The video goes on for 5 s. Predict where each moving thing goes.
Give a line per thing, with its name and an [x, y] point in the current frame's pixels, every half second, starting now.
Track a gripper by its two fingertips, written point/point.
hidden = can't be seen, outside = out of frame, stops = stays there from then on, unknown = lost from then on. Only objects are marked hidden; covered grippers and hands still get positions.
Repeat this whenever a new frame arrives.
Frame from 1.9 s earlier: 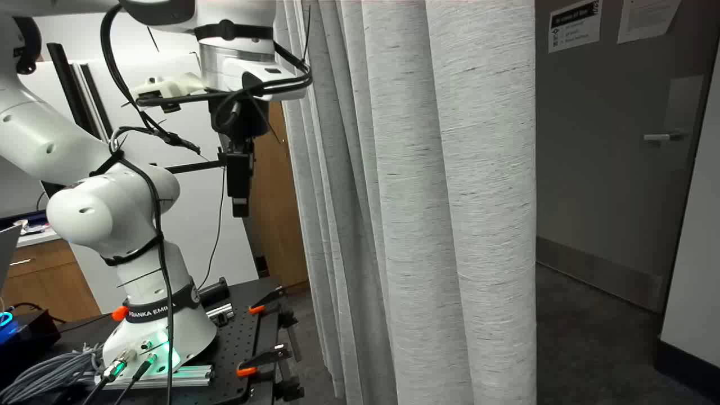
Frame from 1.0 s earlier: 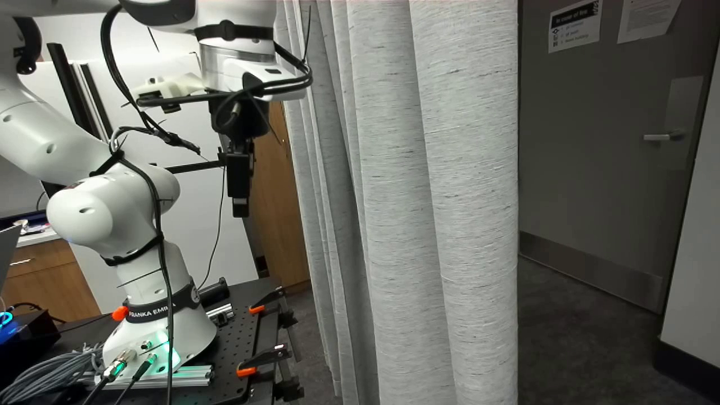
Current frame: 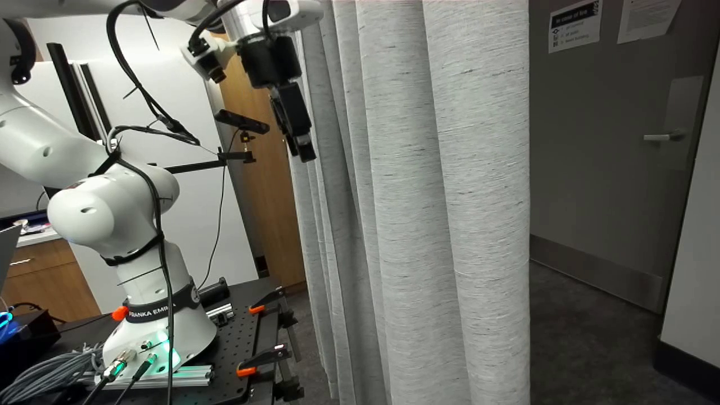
gripper: [308, 160]/[298, 156] [341, 99]/[327, 110] [345, 90]/[332, 101] [360, 16]/[353, 30] outside outside outside outside outside outside outside

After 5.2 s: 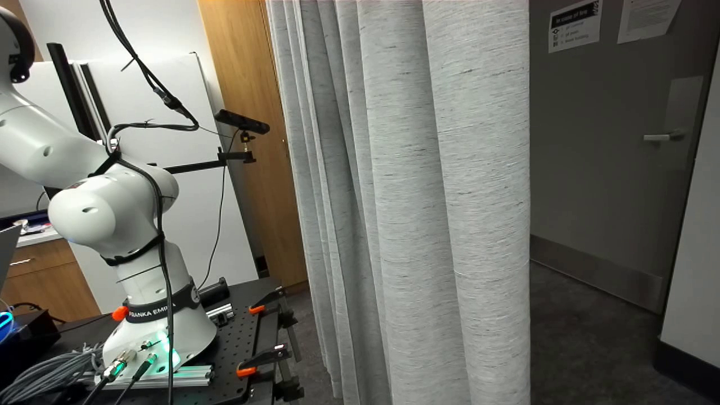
grey fabric curtain: [413, 196] [413, 196] [411, 196] [411, 196] [412, 196] [424, 196] [432, 196] [433, 196] [425, 195] [409, 197] [393, 200]
gripper: outside outside outside outside outside outside outside outside outside [463, 27]/[463, 27] [419, 21]/[419, 21]

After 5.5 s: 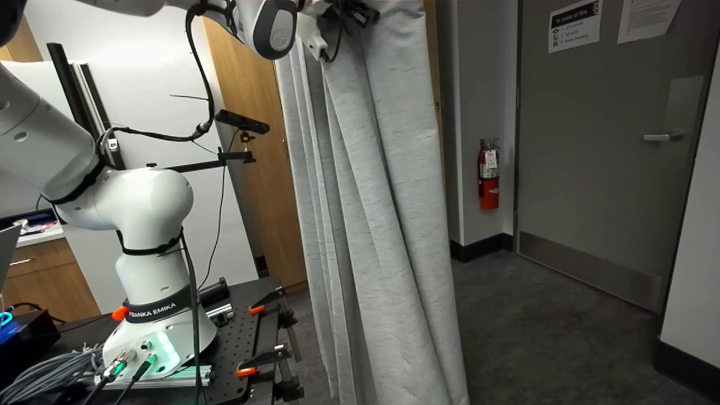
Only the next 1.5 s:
grey fabric curtain: [375, 204] [367, 204] [359, 204] [351, 204]
gripper: [377, 15]/[376, 15] [343, 15]/[343, 15] [340, 17]/[340, 17] [334, 14]/[334, 14]

